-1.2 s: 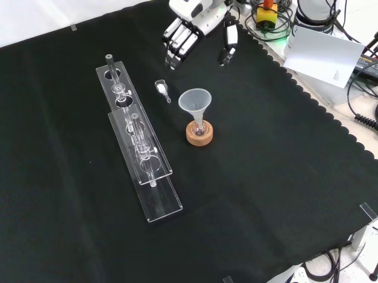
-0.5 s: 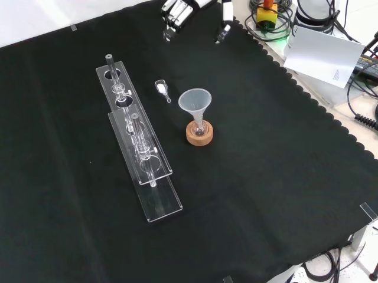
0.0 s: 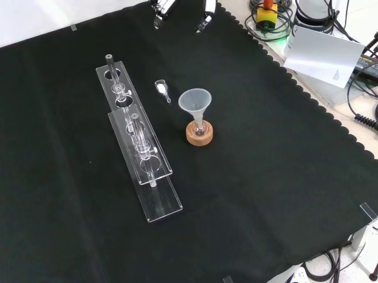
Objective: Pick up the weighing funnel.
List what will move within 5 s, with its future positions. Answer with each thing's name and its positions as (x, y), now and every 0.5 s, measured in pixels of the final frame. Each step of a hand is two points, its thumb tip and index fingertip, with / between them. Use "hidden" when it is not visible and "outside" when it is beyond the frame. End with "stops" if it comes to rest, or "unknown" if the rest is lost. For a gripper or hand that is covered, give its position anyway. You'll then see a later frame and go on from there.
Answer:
white five-fingered robot hand: (197, 31)/(157, 28) (188, 44)/(151, 41) (183, 56)/(148, 57) (179, 65)/(145, 67) (177, 71)/(144, 73) (176, 75)/(145, 78) (176, 78)/(147, 80) (176, 80)/(150, 83) (175, 83)/(150, 86) (175, 86)/(149, 88) (174, 87)/(148, 88)

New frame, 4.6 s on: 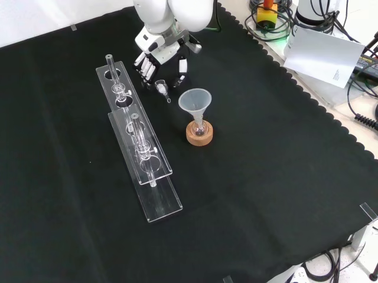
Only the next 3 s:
small glass weighing funnel: (162, 90) (162, 90) (162, 90) (162, 90) (165, 89) (166, 86) (167, 84)
white five-fingered robot hand: (175, 87)/(149, 88) (174, 87)/(148, 88) (173, 89)/(149, 91) (172, 90)/(151, 91) (172, 89)/(153, 90) (174, 87)/(156, 86) (175, 84)/(158, 83)

